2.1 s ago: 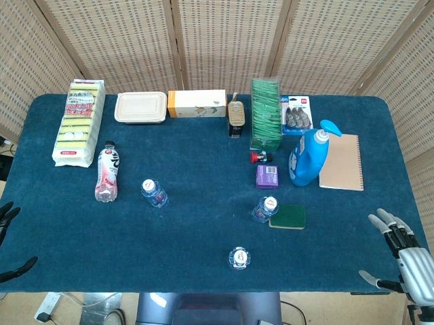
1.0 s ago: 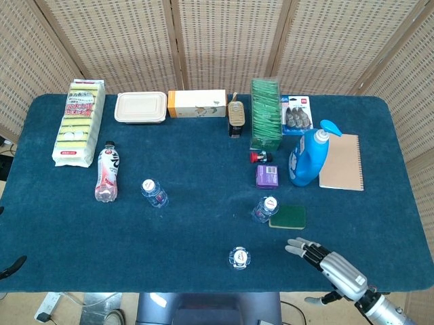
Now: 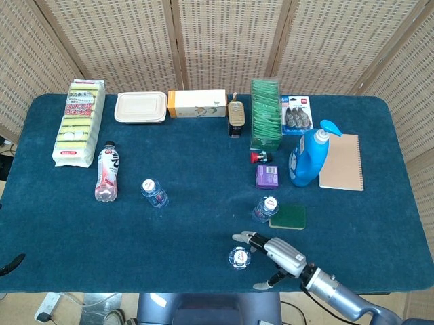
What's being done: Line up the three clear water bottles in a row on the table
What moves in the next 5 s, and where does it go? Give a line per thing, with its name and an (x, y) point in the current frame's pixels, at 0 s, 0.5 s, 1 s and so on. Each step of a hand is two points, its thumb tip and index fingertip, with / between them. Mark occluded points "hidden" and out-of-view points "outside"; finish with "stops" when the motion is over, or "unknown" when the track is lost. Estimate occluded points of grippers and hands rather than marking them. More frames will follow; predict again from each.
clear water bottle with white cap: (239, 258) (242, 262) (231, 256) (216, 242) (212, 228) (213, 218) (216, 209) (219, 204) stops
left hand: (24, 255)/(1, 205) (25, 255)/(1, 205) (26, 256)/(4, 206) (27, 258)/(7, 207) (28, 258)/(8, 208) (28, 259)/(9, 209) (30, 259)/(11, 209) (29, 261)/(11, 209) (28, 261)/(10, 210) (27, 257)/(6, 206) (36, 243)/(15, 190)
right hand: (254, 286)/(233, 237) (238, 277)/(229, 253) (225, 269)/(218, 248) (209, 254)/(203, 234) (205, 240)/(201, 220) (206, 229)/(204, 209) (209, 220)/(207, 200) (213, 216)/(207, 190) (213, 214)/(207, 185) (231, 212)/(225, 169) (278, 217)/(275, 164)

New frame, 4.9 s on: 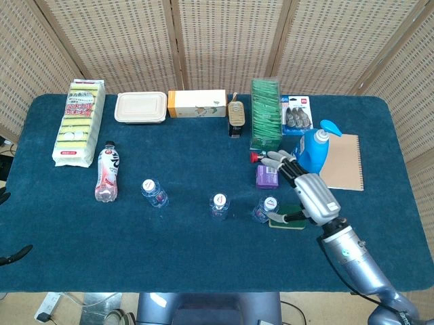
clear water bottle with white cap: (155, 193) (155, 193) (155, 193) (155, 193) (155, 193) (156, 197) (169, 201) (181, 201) stops
left hand: (32, 246)/(10, 194) (53, 230)/(35, 177) (101, 217)/(92, 168) (136, 211)/(130, 164) (158, 210)/(154, 164) (166, 207)/(165, 186) (179, 210)/(180, 194) (191, 210)/(192, 195) (193, 208)/(193, 194) (193, 209)/(194, 195) (191, 210)/(196, 173)
right hand: (267, 214)/(262, 160) (323, 227)/(327, 178) (339, 243)/(348, 194) (343, 246)/(354, 197) (344, 246)/(355, 196) (345, 245)/(356, 195) (345, 245)/(357, 194) (347, 243)/(360, 193) stops

